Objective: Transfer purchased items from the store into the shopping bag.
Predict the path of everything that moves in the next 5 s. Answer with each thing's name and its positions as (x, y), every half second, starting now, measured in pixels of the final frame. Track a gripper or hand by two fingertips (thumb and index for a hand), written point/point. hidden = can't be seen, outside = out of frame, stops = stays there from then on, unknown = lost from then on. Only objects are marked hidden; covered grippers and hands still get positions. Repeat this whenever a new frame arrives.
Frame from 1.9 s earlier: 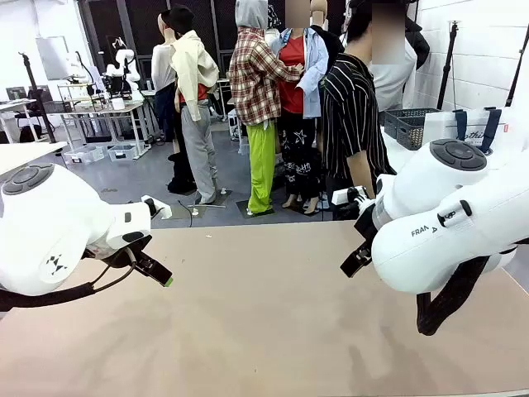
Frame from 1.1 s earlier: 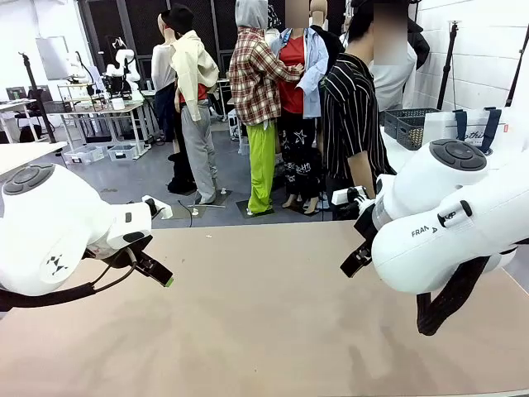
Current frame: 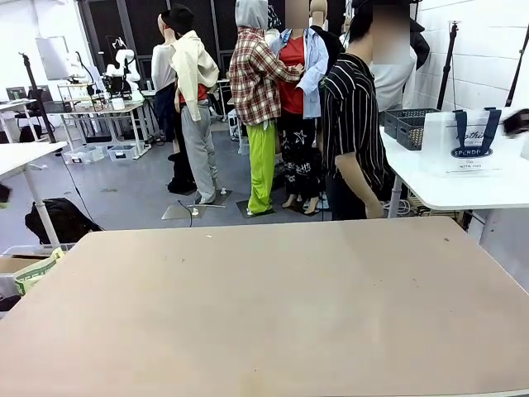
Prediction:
white shopping bag with blue handles: (466, 142) (466, 142) (466, 142) (467, 138) (430, 133) (393, 128) (334, 137) (283, 150) (254, 170) (230, 191) (231, 253)
hand on the left: (384, 217)/(379, 227) (409, 159)/(408, 168) (435, 146)/(445, 149) (434, 145)/(444, 150) (394, 145)/(404, 150) (354, 146)/(363, 150) (296, 152)/(303, 159) (261, 166)/(266, 173) (250, 179)/(255, 186) (242, 190)/(249, 198) (244, 204)/(252, 213)
hand on the right: outside outside outside outside outside (352, 199)/(355, 208) (344, 208)/(348, 214) (340, 222)/(346, 229) (346, 230)/(352, 237) (355, 236)/(360, 243) outside
robot's left gripper: (7, 204)/outside outside stops
robot's right gripper: outside/(511, 133) outside outside stops

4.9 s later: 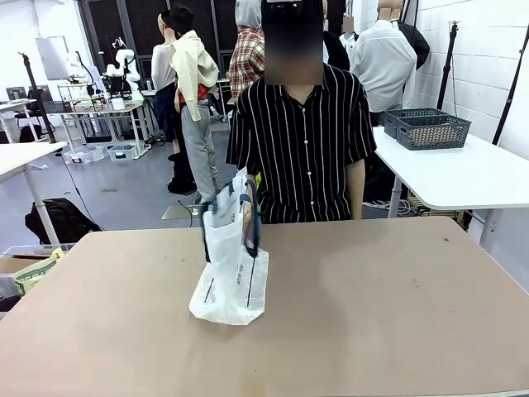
hand on the left: (244, 206)/(250, 215) (247, 198)/(256, 206) (241, 194)/(247, 206) (234, 201)/(233, 214) (231, 207)/(227, 219) (234, 208)/(230, 220) (284, 204)/(282, 214) (364, 196)/(365, 203) (388, 152)/(392, 158) (411, 148)/(415, 153) (419, 142)/(424, 148)
robot's left gripper: outside outside outside (70, 161)/(29, 161) (144, 165)/(112, 164) (145, 157)/(113, 156) (208, 157)/(180, 157) (215, 163)/(186, 163) (237, 177)/(210, 179) (240, 189)/(214, 190) (243, 196)/(217, 197)
robot's right gripper: outside outside outside (467, 118)/(424, 122) (379, 137)/(343, 147) (358, 144)/(323, 155) (292, 161)/(257, 171) (274, 171)/(238, 181) (260, 194)/(223, 203) (269, 197)/(232, 204) (266, 204)/(229, 210)

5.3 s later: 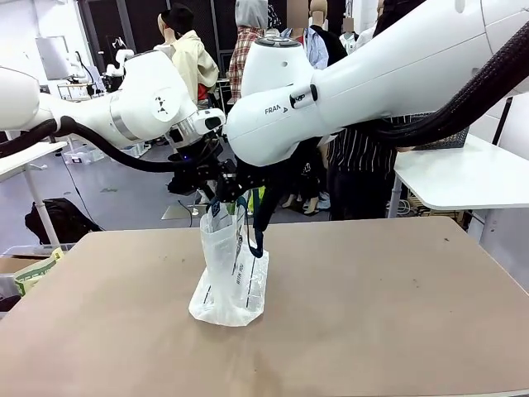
white shopping bag with blue handles: (231, 253) (229, 253) (220, 247) (211, 240) (199, 242) (188, 246) stops
dark gray plastic basket: (432, 132) (431, 133) (423, 132) (415, 130) (392, 136) (356, 148) (329, 163) (325, 186) (332, 213) (334, 235) (333, 246)
brown spiral notebook: hidden hidden hidden hidden hidden (331, 155) (319, 165) (315, 188) (319, 214) (321, 236) (319, 246)
hand on the left: (411, 139)/(417, 145) (403, 135)/(407, 142) (403, 129)/(410, 133) (403, 122)/(413, 124) (380, 123)/(390, 127) (337, 135)/(339, 143) (299, 155)/(297, 164) (289, 170)/(285, 183) (293, 178)/(286, 200) (294, 192)/(284, 217) (292, 206)/(283, 228)
hand on the right: outside outside outside outside outside outside (348, 142)/(357, 159) (351, 152)/(362, 171) (357, 168)/(371, 191) (358, 185)/(375, 209) (357, 200)/(374, 222)
robot's left gripper: (239, 201)/(215, 200) (234, 202)/(223, 202) (224, 199)/(224, 199) (182, 201)/(181, 201) (154, 210)/(154, 210) (133, 218)/(133, 218) (138, 222)/(137, 222) (133, 221)/(132, 221) stops
robot's right gripper: (264, 206)/(231, 212) (255, 210)/(240, 213) (252, 209)/(252, 209) (255, 208)/(255, 209) (247, 209)/(246, 209) (236, 210)/(235, 210) stops

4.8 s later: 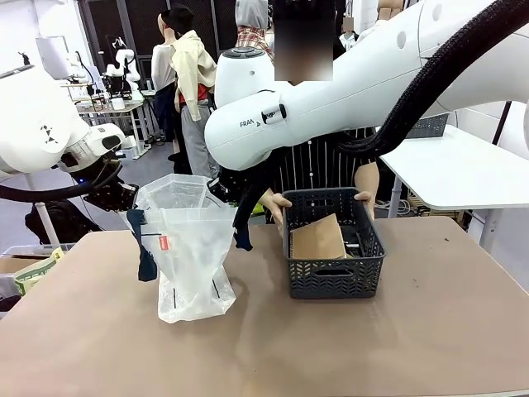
brown spiral notebook: (318, 245) (319, 249) (319, 249) (319, 249) (319, 249) (318, 249) (309, 236) hidden (187, 122) (172, 193) (178, 221)
hand on the left: (292, 204)/(282, 227) (293, 209)/(283, 231) (292, 209)/(283, 230) (292, 211)/(283, 230) (320, 216)/(316, 231) (335, 223)/(330, 239) (309, 210)/(301, 226) outside (186, 113)/(175, 120) (164, 169)/(151, 163) (175, 164)/(163, 159)
hand on the right: (355, 197)/(373, 219) (360, 204)/(376, 225) (360, 205)/(377, 227) stops

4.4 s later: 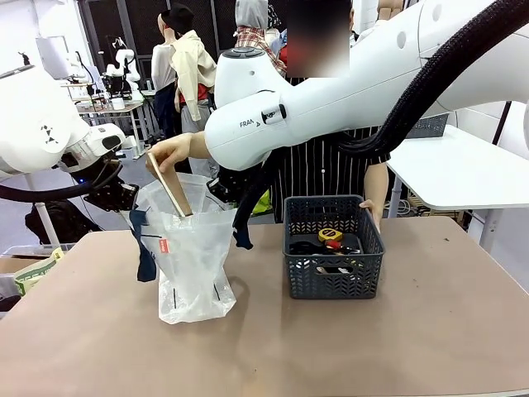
brown spiral notebook: (171, 187) (177, 215) (183, 244) (188, 272) stops
black and yellow tool: (331, 263) (331, 263) (331, 263) (331, 263) (331, 263) (331, 263) (334, 257) (319, 236) (271, 209) (224, 181) (195, 165)
hand on the left: (161, 170)/(149, 164) (173, 165)/(161, 160) (185, 160)/(172, 156) (197, 155)/(184, 152) (295, 206)/(299, 214) (333, 240)/(332, 252) (346, 252)/(339, 266) (326, 231)/(314, 245) (279, 203)/(262, 217) (233, 175)/(209, 189) (203, 171)/(176, 185)

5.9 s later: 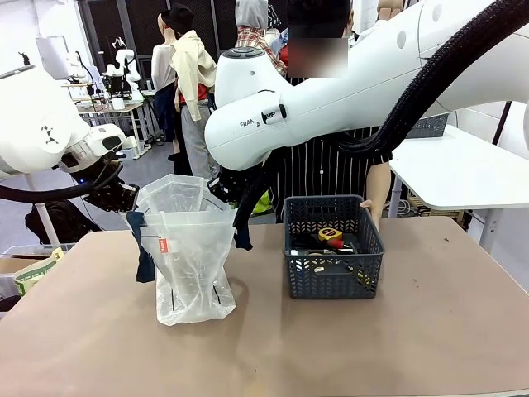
yellow and pink tool: (357, 272) (357, 272) (356, 271) (353, 260) (338, 223) (250, 178) hidden hidden hidden hidden hidden
hand on the left: outside outside (362, 250)/(353, 265) (359, 248)/(348, 265) (339, 215)/(329, 229) (250, 173)/(241, 182) (203, 191)/(190, 198) (196, 196)/(182, 202) (217, 181)/(206, 185) (318, 215)/(321, 226) (338, 238)/(328, 253)

